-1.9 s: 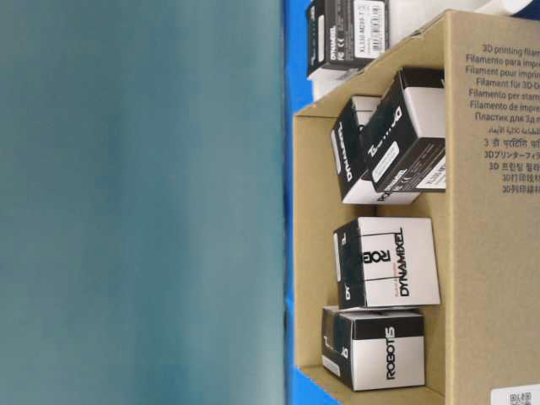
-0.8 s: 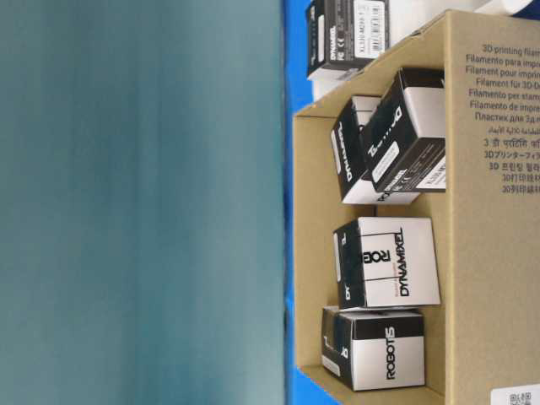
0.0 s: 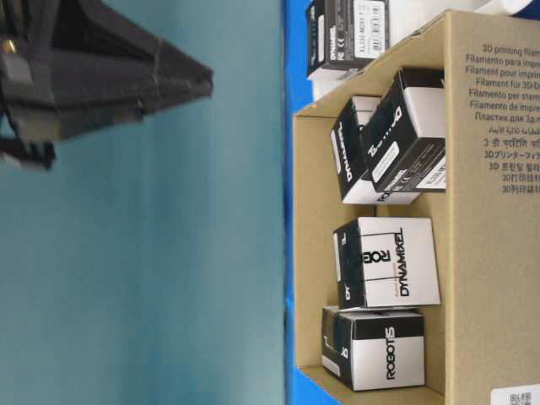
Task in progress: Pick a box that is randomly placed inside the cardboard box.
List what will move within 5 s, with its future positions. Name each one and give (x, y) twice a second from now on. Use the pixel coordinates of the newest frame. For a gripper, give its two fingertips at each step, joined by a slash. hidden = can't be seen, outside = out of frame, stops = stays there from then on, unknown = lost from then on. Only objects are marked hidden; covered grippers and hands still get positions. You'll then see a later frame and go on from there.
black and white Dynamixel box: (413, 132) (413, 132) (413, 132) (413, 132) (413, 132) (415, 131) (355, 144) (153, 83) hidden hidden hidden
black robot gripper: (212, 76)/(210, 89) (282, 104)/(267, 144) (349, 113)/(316, 168) (416, 122)/(365, 191) (454, 117)/(397, 196) (464, 114)/(409, 192) (382, 140)/(329, 200) (163, 77)/(122, 139) outside outside outside

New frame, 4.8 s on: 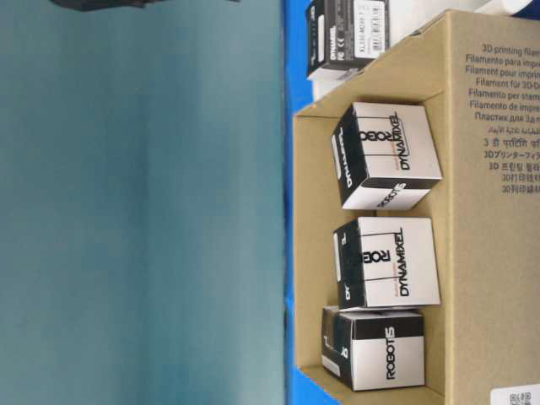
black and white Dynamixel box: hidden hidden (358, 7) (390, 12) (395, 9) stops
black robot gripper: outside outside (368, 0)/(328, 38) (405, 0)/(361, 43) (392, 8)/(348, 49) (319, 42)/(281, 75) (246, 76)/(214, 101) (160, 98)/(137, 113) (64, 103)/(52, 109) outside outside

